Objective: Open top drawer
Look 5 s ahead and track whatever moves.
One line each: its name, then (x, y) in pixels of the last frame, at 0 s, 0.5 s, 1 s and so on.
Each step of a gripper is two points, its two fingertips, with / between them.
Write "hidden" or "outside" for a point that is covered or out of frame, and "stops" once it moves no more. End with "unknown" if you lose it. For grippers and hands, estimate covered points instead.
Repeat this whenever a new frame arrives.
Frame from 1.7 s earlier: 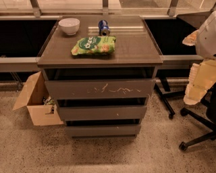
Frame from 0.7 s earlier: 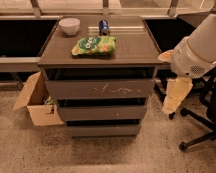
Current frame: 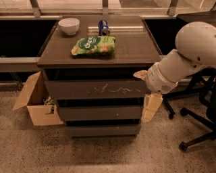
gray drawer with scratched front: (100, 85) (100, 85) (100, 85) (100, 85) (100, 85) (100, 85) (100, 85) (100, 86) (100, 89) (100, 91) (100, 92)
robot gripper: (134, 75)/(144, 121) (131, 78)/(142, 122) (130, 79)/(140, 119) (130, 79)/(139, 115) (128, 76)/(137, 112) (126, 75)/(134, 109) (125, 76)/(130, 104) (125, 79)/(126, 98) (124, 84)/(125, 95) (123, 88)/(124, 95) (123, 90)/(124, 95)

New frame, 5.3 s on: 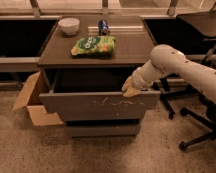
robot gripper: (123, 90)/(124, 95) (121, 81)/(127, 106) (121, 79)/(132, 116) (119, 85)/(130, 119) (118, 91)/(124, 116) (122, 104)/(123, 107) (128, 96)/(129, 99) (126, 93)/(129, 103) (124, 90)/(130, 108) (123, 89)/(129, 111) (122, 93)/(127, 108)

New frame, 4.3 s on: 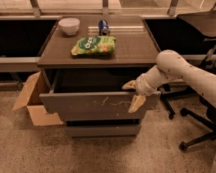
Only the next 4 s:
gray drawer with scratched front: (100, 92) (100, 93) (100, 95) (100, 96) (100, 98) stops
robot gripper: (123, 88)/(130, 111) (122, 92)/(127, 109) (121, 95)/(125, 106) (121, 99)/(123, 105) (122, 101)/(124, 108) (122, 103)/(124, 110) (122, 103)/(124, 110) (120, 100)/(125, 114) (122, 86)/(138, 121)

